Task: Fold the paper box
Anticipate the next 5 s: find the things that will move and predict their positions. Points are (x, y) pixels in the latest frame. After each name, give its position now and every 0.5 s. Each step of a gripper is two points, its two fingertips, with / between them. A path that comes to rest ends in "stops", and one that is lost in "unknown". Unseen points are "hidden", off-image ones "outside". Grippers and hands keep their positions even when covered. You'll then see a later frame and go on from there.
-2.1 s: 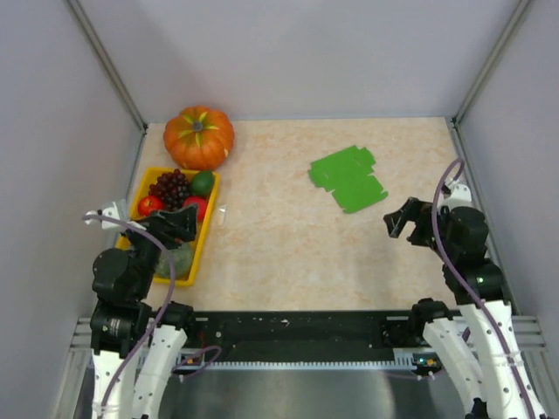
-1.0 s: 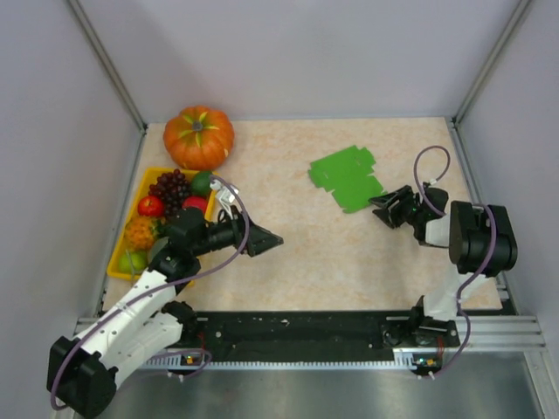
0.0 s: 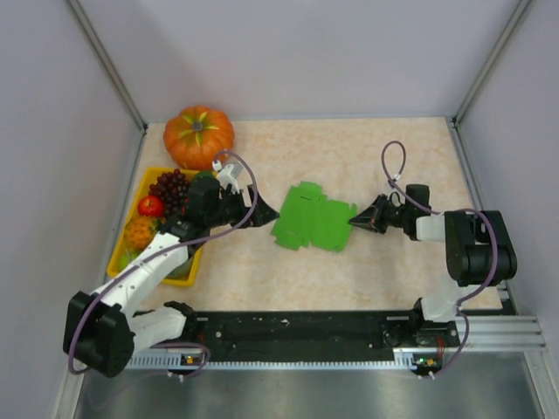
green paper box: (313, 220) (311, 232) (309, 233) (306, 232) (306, 240) (307, 240) (308, 230) (307, 225) (305, 232) (305, 248) (303, 257)
robot's left gripper: (259, 216)/(278, 214) (270, 229)/(284, 224) (272, 226)/(284, 221) (288, 218)/(288, 218) (291, 216)/(291, 216) (291, 228)/(291, 228) (254, 214)/(272, 223) (256, 217)/(271, 221) (271, 210)/(272, 210) (275, 225)/(275, 225) (276, 229)/(276, 230)
robot's right gripper: (348, 222)/(349, 222) (346, 230)/(346, 230) (346, 231)/(346, 232) (345, 228)/(348, 231) (319, 193)/(337, 179) (303, 212)/(304, 206) (317, 209)/(317, 209) (338, 192)/(338, 192) (337, 200)/(337, 200) (317, 206)/(325, 194) (301, 226)/(301, 226)

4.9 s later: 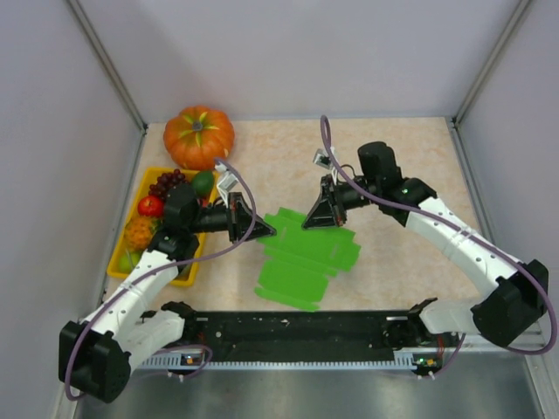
green paper box: (303, 257) (303, 258) (303, 258) (302, 261) (307, 248) (311, 243) (315, 248) (318, 252) (320, 256) (319, 257) (317, 251)
robot's left gripper: (276, 230)/(276, 230) (273, 199)/(273, 200) (287, 211)/(286, 212) (294, 212)/(294, 212) (261, 210)/(262, 212) (277, 228)/(277, 229) (284, 227)/(284, 228) (264, 217)/(276, 220) (283, 215)/(291, 217) (290, 220)/(292, 221) (283, 225)/(283, 225)
robot's right gripper: (301, 227)/(301, 226) (303, 226)/(303, 226) (302, 225)/(302, 225) (300, 228)/(299, 227) (315, 212)/(315, 211) (317, 206)/(317, 205) (311, 207)/(311, 207) (317, 222)/(317, 222) (316, 227)/(317, 227) (315, 228)/(315, 228) (317, 215)/(332, 211)

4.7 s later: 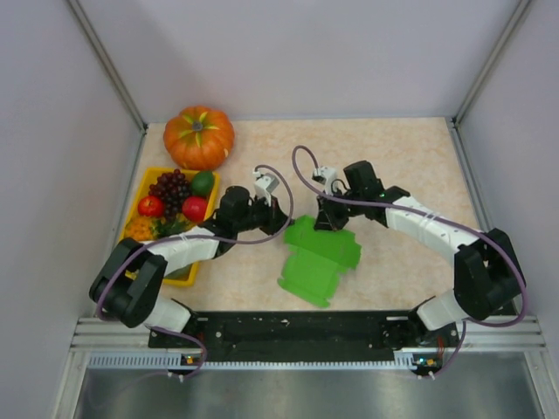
green paper box: (319, 258) (315, 245) (312, 239) (311, 238) (310, 238) (310, 239) (314, 243) (318, 246) (310, 241) (306, 240) (312, 241)
robot's left gripper: (293, 221)/(293, 221) (280, 221)/(280, 221) (279, 219)/(279, 219) (278, 217)/(278, 217) (278, 218)/(278, 218) (278, 219)/(278, 219) (275, 231)/(277, 231) (281, 231)/(281, 231) (264, 223)/(269, 223) (265, 239)/(266, 239) (282, 244)/(283, 245)
robot's right gripper: (313, 228)/(314, 227) (325, 197)/(343, 203) (319, 203)/(325, 219) (313, 204)/(316, 214) (311, 206)/(313, 213) (310, 210)/(310, 210) (310, 220)/(310, 221) (310, 223)/(310, 223) (301, 214)/(301, 215) (297, 215)/(297, 215) (296, 218)/(297, 218)

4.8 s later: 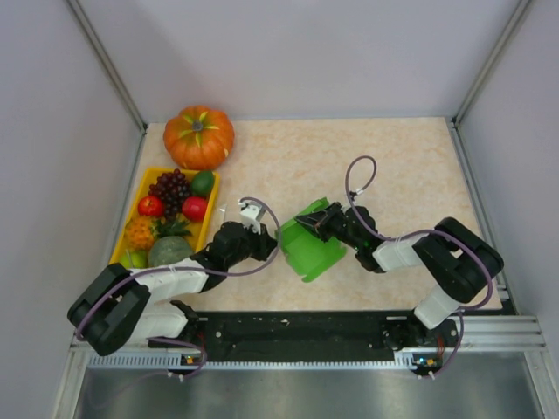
green paper box: (311, 241) (315, 242) (320, 245) (326, 253) (322, 244) (308, 227) (309, 231) (315, 240) (319, 238) (316, 237) (312, 231)
robot's left gripper: (277, 241)/(278, 242) (283, 246)/(290, 249) (281, 247)/(290, 251) (289, 257)/(297, 262) (282, 246)/(294, 250) (258, 227)/(273, 228) (267, 216)/(281, 216) (290, 231)/(299, 233) (291, 226)/(303, 232) (292, 224)/(297, 227) (289, 217)/(294, 221)
robot's right gripper: (296, 218)/(296, 218) (298, 218)/(298, 218) (303, 226)/(303, 226) (308, 238)/(308, 238) (301, 223)/(301, 223) (293, 206)/(293, 207) (291, 209)/(291, 209) (297, 223)/(297, 223) (299, 218)/(299, 219) (297, 216)/(299, 220) (305, 201)/(311, 210)

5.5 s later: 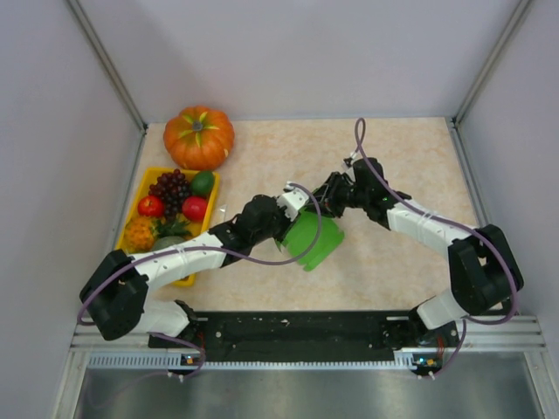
green paper box: (312, 232) (315, 233) (317, 236) (316, 237) (319, 237) (324, 237) stops
robot's left gripper: (290, 217)/(294, 221) (286, 214)/(295, 222) (271, 223)/(283, 228) (263, 249)/(269, 251) (278, 240)/(287, 244) (279, 239)/(292, 245) (282, 238)/(298, 243) (287, 233)/(301, 237) (263, 236)/(275, 238) (274, 247)/(288, 251) (279, 243)/(293, 247)
robot's right gripper: (301, 205)/(304, 208) (299, 208)/(299, 209) (303, 214)/(303, 214) (303, 214)/(303, 214) (303, 213)/(303, 214) (307, 214)/(307, 214) (309, 214)/(309, 214) (307, 216)/(307, 216) stops

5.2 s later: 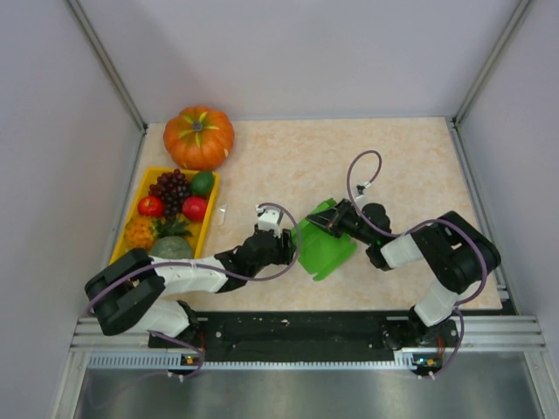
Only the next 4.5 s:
green paper box: (323, 240) (318, 241) (306, 245) (303, 246) (300, 248) stops
robot's left gripper: (280, 242)/(295, 245) (283, 239)/(290, 240) (278, 231)/(278, 231) (279, 228)/(279, 228) (276, 229)/(276, 229) (275, 231)/(275, 231) (268, 239)/(289, 243) (254, 235)/(273, 234) (265, 237)/(281, 234) (262, 238)/(279, 241)
robot's right gripper: (306, 217)/(307, 217) (304, 218)/(304, 218) (304, 222)/(304, 222) (307, 226)/(307, 227) (304, 226)/(304, 226) (303, 227)/(303, 228) (300, 227)/(300, 227) (297, 227)/(297, 227) (297, 228)/(297, 228) (293, 225)/(293, 225)

